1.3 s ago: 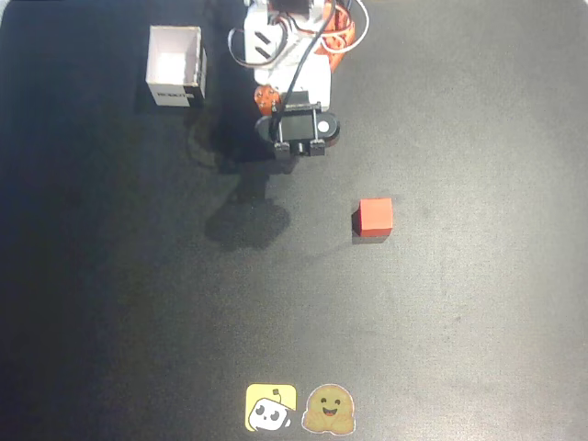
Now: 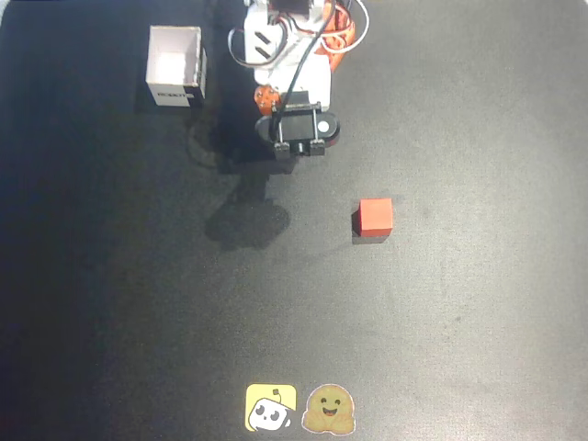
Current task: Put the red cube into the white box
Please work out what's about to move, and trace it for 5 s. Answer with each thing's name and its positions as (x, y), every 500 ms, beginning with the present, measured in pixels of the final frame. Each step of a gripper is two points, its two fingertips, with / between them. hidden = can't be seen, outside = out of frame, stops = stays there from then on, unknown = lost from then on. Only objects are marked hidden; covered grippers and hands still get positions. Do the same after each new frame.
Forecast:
red cube: (376, 217) (376, 217) (376, 217) (376, 217) (376, 217) (376, 217) (376, 217) (376, 217) (374, 217) (350, 212) (243, 171)
gripper: (296, 151)/(296, 151) (296, 154)/(295, 154) (321, 162)/(320, 162) (384, 221)/(352, 227) (402, 246)/(361, 253) (397, 242)/(358, 250) (403, 226)/(364, 235) (404, 227)/(372, 235) (399, 227)/(374, 233) (380, 228)/(362, 230) (261, 204)/(244, 197)

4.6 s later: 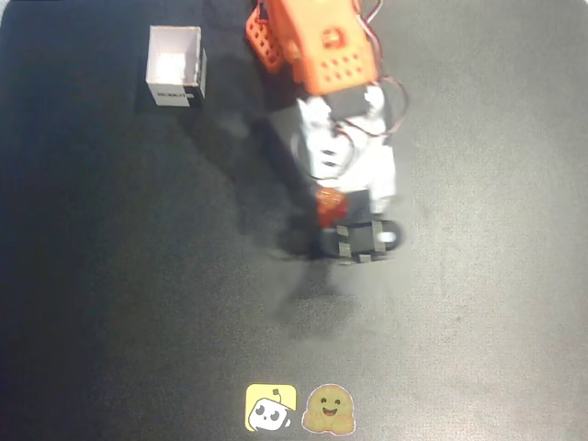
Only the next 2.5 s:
red cube: (344, 211) (218, 161) (172, 87) (177, 61) (173, 65) (172, 66)
gripper: (367, 226)/(349, 228) (229, 188)/(213, 178) (156, 104)/(151, 87) (169, 77)/(164, 60) (161, 72)/(152, 38) (161, 137)/(160, 137)

